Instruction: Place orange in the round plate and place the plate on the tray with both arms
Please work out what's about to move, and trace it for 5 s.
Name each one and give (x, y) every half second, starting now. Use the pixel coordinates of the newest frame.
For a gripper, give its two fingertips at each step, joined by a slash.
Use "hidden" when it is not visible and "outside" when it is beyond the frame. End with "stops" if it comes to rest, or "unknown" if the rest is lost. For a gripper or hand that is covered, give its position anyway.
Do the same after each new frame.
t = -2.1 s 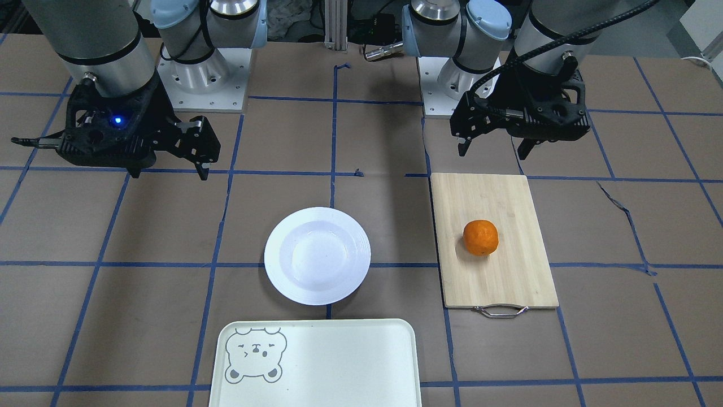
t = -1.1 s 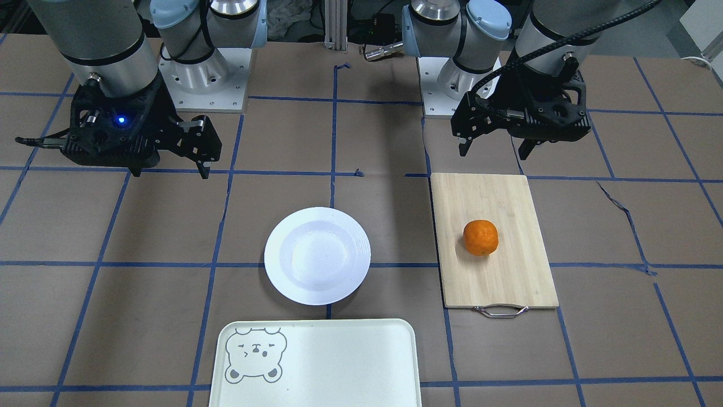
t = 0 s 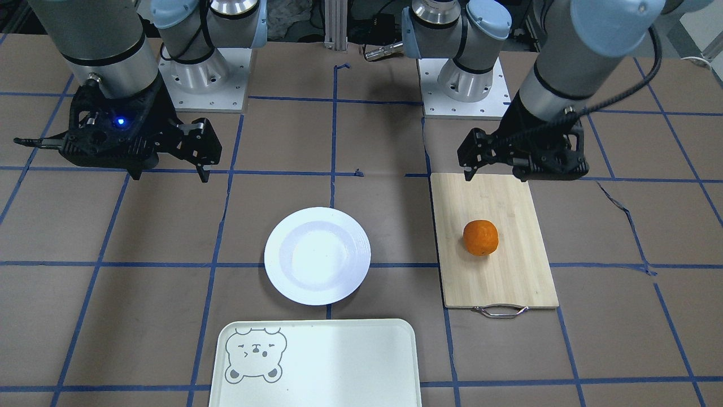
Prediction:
orange: (480, 237) (480, 237) (480, 237) (467, 238) (416, 239) (378, 243) (349, 248) (320, 254) stops
robot's left gripper: (516, 197)/(469, 198) (512, 228)/(471, 230) (499, 230)/(462, 230) (495, 236)/(464, 234) (432, 234)/(399, 234) (352, 241)/(321, 243) (340, 244)/(307, 245) (366, 243)/(322, 241) (419, 190)/(368, 188) (455, 144)/(401, 144) (470, 156)/(414, 156)
robot's right gripper: (204, 178)/(142, 176) (204, 179)/(143, 177) (205, 180)/(143, 178) (205, 182)/(143, 179) (206, 182)/(145, 179) (206, 182)/(146, 179) (205, 183)/(144, 180) (218, 197)/(160, 196) (243, 236)/(196, 239) (264, 237)/(228, 249) (281, 228)/(252, 248)

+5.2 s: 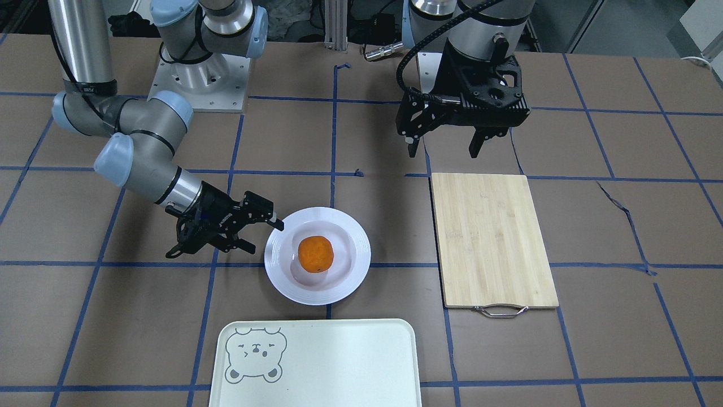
orange: (315, 254) (315, 254) (316, 254) (327, 253) (337, 253) (346, 251) (348, 249) (350, 264) (348, 304) (345, 349) (341, 394)
white round plate: (317, 256) (317, 256) (318, 256) (320, 256) (322, 256) (324, 255) (326, 252) (326, 267) (322, 308) (318, 350) (314, 388)
robot's right gripper: (282, 229)/(256, 250) (289, 229)/(266, 249) (294, 229)/(272, 245) (302, 229)/(280, 241) (306, 231)/(290, 239) (304, 234)/(296, 238) (302, 235)/(298, 236) (300, 231)/(298, 232) (297, 254)/(295, 254) (285, 340)/(283, 340) (284, 368)/(282, 368)

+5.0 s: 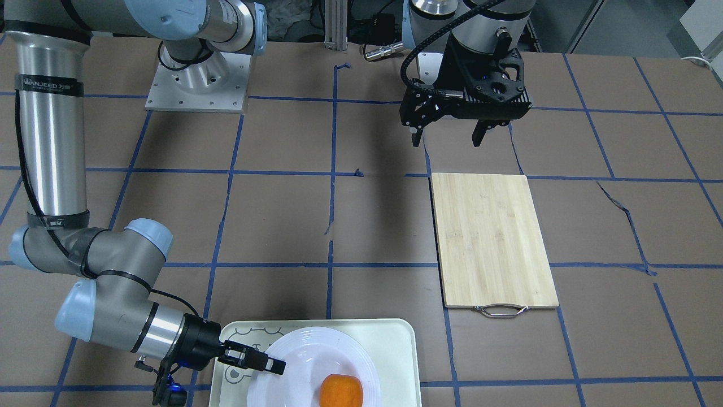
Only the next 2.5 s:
orange: (341, 395) (339, 394) (321, 388) (316, 387) stops
robot's right gripper: (284, 368)/(282, 368) (287, 363)/(280, 361) (265, 375)/(248, 369) (213, 361)/(183, 349) (171, 274)/(121, 265) (188, 195)/(125, 190)

